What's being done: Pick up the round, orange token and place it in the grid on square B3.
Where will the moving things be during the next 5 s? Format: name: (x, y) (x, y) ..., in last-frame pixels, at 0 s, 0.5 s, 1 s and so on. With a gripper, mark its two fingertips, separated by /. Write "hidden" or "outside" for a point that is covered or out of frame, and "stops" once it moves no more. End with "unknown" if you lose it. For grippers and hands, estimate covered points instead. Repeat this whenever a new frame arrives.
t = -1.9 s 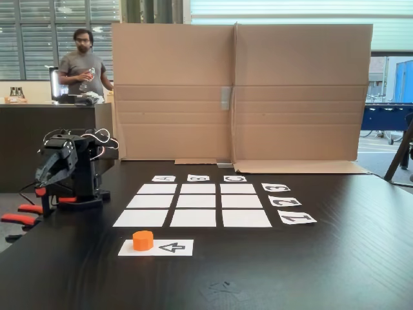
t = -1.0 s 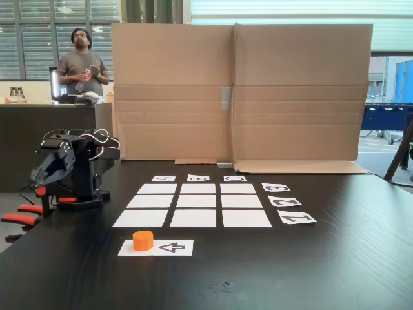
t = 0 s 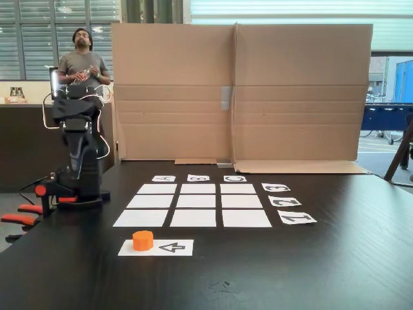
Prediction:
round orange token: (143, 241) (143, 241) (143, 241) (143, 241) (143, 241) (143, 241) (143, 241) (142, 241) (143, 227) (154, 193) (172, 167)
gripper: (76, 181)/(75, 178) (85, 184)/(92, 180) (88, 193)/(117, 195) (99, 207)/(136, 210) (118, 224)/(156, 231) (130, 230)/(169, 237) (132, 233)/(172, 240) (134, 240)/(143, 242) (135, 238)/(145, 239) (145, 196)/(155, 194) (172, 162)/(180, 158)

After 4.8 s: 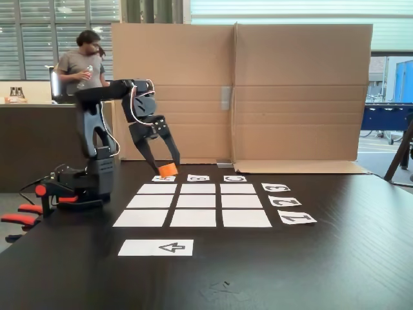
round orange token: (168, 170) (180, 162) (191, 153) (195, 165) (196, 179) (196, 182) stops
gripper: (161, 175)/(171, 172) (181, 151)/(188, 147) (187, 152)/(194, 148) (192, 169)/(198, 166) (189, 182)/(196, 180) (190, 184)/(196, 182) (188, 188)/(198, 186) (185, 183)/(212, 174) (187, 160)/(213, 135) (123, 139)/(124, 132) (30, 185)/(30, 185)

